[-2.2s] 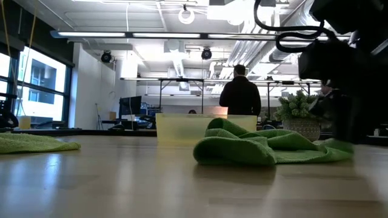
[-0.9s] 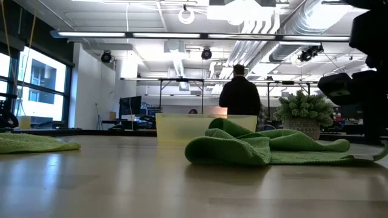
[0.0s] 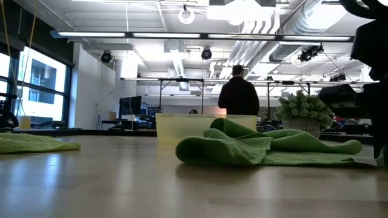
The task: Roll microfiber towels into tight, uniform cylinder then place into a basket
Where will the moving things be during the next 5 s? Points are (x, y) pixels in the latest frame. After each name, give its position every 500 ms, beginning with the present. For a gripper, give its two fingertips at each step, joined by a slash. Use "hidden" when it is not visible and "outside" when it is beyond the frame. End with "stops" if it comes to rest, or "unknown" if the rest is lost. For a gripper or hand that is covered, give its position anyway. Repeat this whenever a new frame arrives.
green microfiber towel: (273, 147) (285, 116) (289, 88) (269, 83) (260, 86) (260, 90) (261, 97) (269, 99) (273, 104) (270, 112) (269, 120)
robot's left gripper: outside outside outside outside outside outside (263, 42)/(268, 44) outside outside (268, 15)/(280, 8) (309, 69)/(331, 67)
robot's right gripper: (384, 170)/(382, 169) (330, 49)/(330, 49) outside outside outside outside outside (255, 10)/(255, 10) (258, 7)/(258, 7) (259, 18)/(259, 18) (260, 18)/(260, 18)

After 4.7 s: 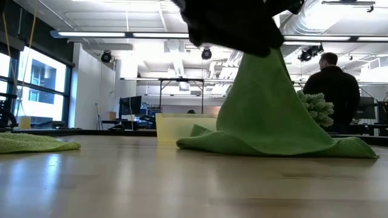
green microfiber towel: (269, 115) (269, 123) (271, 132) (276, 138) (281, 122) (226, 79) (169, 87) (167, 109) (170, 122) (169, 124) (167, 131)
robot's left gripper: (270, 42)/(283, 33) (322, 89)/(349, 95) (315, 120)/(339, 129) (311, 136)/(322, 141) (328, 91)/(329, 91) outside (163, 7)/(163, 7) (162, 53)/(162, 53) (158, 80)/(164, 69) (158, 85)/(159, 66) (165, 89)/(161, 77)
robot's right gripper: (260, 18)/(260, 18) (260, 22)/(260, 22) (260, 39)/(260, 39) (260, 39)/(260, 39) (267, 44)/(267, 44) (270, 46)/(270, 46) (246, 39)/(246, 39) (256, 62)/(256, 62) (267, 78)/(267, 78) stops

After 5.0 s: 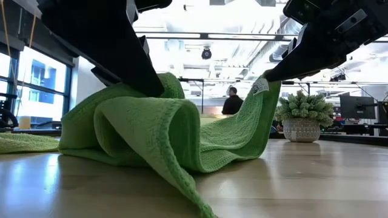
green microfiber towel: (167, 131) (167, 122) (175, 90) (207, 72) (204, 69) (202, 79) (206, 98) (200, 105) (191, 86) (182, 66) (176, 68)
robot's left gripper: (165, 89)/(161, 77) (178, 45)/(179, 44) outside outside outside outside outside (148, 23)/(148, 23) outside outside outside
robot's right gripper: (267, 78)/(267, 78) (260, 66)/(260, 66) (254, 28)/(254, 28) outside outside (296, 15)/(296, 15) outside (360, 65)/(360, 65) outside outside outside

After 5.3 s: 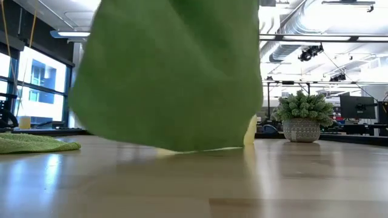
green microfiber towel: (173, 70) (191, 68) (194, 73) (184, 92) (177, 114) (180, 92) (189, 71) (185, 70) (199, 85) (181, 104) (168, 120)
robot's left gripper: outside outside outside outside (115, 21)/(115, 21) outside outside outside outside (92, 1)/(92, 1) (112, 43)/(112, 43)
robot's right gripper: outside outside (274, 11)/(274, 11) (318, 39)/(318, 39) (280, 88)/(280, 88) (272, 0)/(272, 0) (259, 1)/(259, 1) (274, 3)/(274, 3) (317, 21)/(317, 21) (309, 58)/(309, 58) (274, 74)/(274, 74)

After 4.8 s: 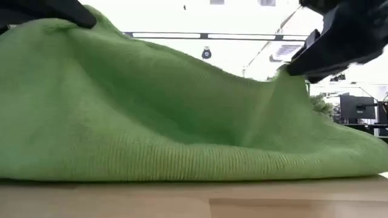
green microfiber towel: (170, 115) (164, 128) (159, 140) (157, 139) (154, 139) (150, 140) (149, 141) (148, 143) (149, 145) (156, 147) (172, 148)
robot's left gripper: (95, 10)/(95, 10) (103, 86)/(103, 86) (100, 100)/(100, 100) (107, 94)/(107, 94) (98, 99)/(98, 99) (101, 94)/(101, 94) (104, 98)/(104, 98) (105, 98)/(105, 98) (104, 109)/(104, 109) (93, 109)/(102, 113) (105, 118)/(105, 119)
robot's right gripper: (288, 71)/(288, 71) (263, 105)/(263, 105) (259, 117)/(259, 117) (251, 115)/(251, 115) (245, 114)/(245, 114) (242, 132)/(242, 132) (243, 135)/(243, 135) (229, 114)/(230, 117) (238, 146)/(239, 146) (242, 151)/(242, 149) (242, 144)/(243, 138)

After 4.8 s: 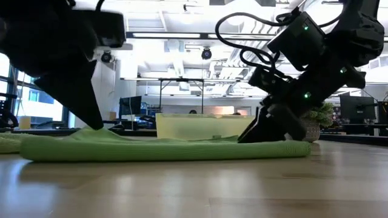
green microfiber towel: (164, 148) (186, 149) (207, 151) (206, 148) (203, 148) (211, 150) (233, 152) (233, 152) (231, 153) (230, 146) (227, 135)
robot's left gripper: (98, 117)/(100, 118) (104, 135)/(104, 135) (128, 154)/(130, 152) (168, 105)/(166, 89) (165, 132)/(167, 134) (167, 131)/(174, 120) (187, 75)/(178, 70) (147, 132)/(128, 142) (151, 139)/(132, 148) (138, 162)/(137, 162) (140, 126)/(140, 126)
robot's right gripper: (242, 150)/(242, 145) (237, 109)/(239, 111) (258, 148)/(259, 150) (242, 133)/(244, 130) (256, 137)/(258, 141) (265, 151)/(264, 148) (316, 123)/(295, 122) (330, 151)/(302, 141) (328, 170)/(299, 159) (320, 169)/(316, 168) (322, 162)/(321, 162)

